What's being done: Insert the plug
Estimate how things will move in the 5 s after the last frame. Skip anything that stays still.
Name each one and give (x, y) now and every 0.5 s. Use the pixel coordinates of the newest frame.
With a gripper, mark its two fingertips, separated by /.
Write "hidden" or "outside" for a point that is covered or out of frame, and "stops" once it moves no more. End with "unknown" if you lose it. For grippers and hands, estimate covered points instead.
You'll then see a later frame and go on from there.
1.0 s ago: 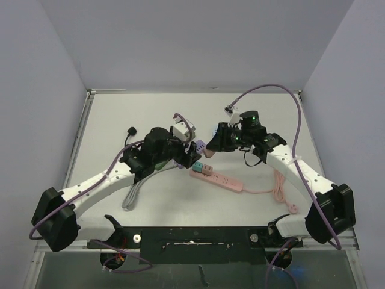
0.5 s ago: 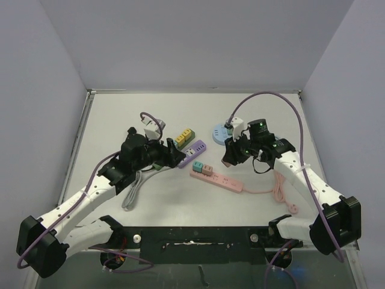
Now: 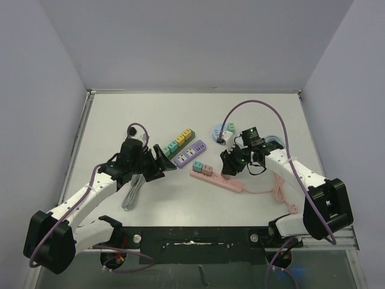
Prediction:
pink plug adapter: (226, 173) (222, 170) (220, 171) (218, 171) (216, 172) (216, 173) (216, 173) (216, 173) (216, 173) (213, 171) (213, 171)
robot's left gripper: (166, 174)/(176, 168) (166, 179)/(176, 172) (166, 180)/(175, 173) (167, 181)/(175, 175) (167, 181)/(174, 176) (167, 181)/(174, 176) (166, 180)/(173, 175) (165, 180)/(172, 175) (164, 180)/(172, 175) (161, 179)/(169, 174) (141, 161)/(155, 156)
robot's right gripper: (223, 172)/(225, 169) (220, 167)/(222, 164) (217, 170)/(219, 167) (214, 170)/(215, 167) (213, 173)/(215, 169) (217, 179)/(221, 172) (216, 174)/(222, 164) (217, 177)/(219, 173) (217, 178)/(219, 174) (212, 179)/(218, 171) (233, 155)/(254, 149)

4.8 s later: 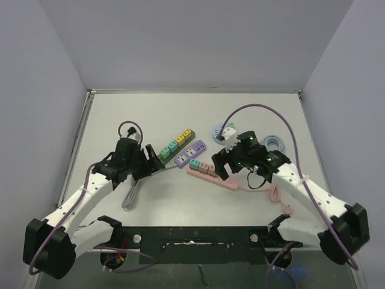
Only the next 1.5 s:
robot's left gripper: (152, 173)/(164, 167) (123, 150)/(139, 147) (94, 149)/(113, 145) (92, 151)/(111, 148)
robot's right gripper: (215, 172)/(230, 159) (252, 158)/(275, 158) (281, 156)/(304, 164) (284, 159)/(307, 168)

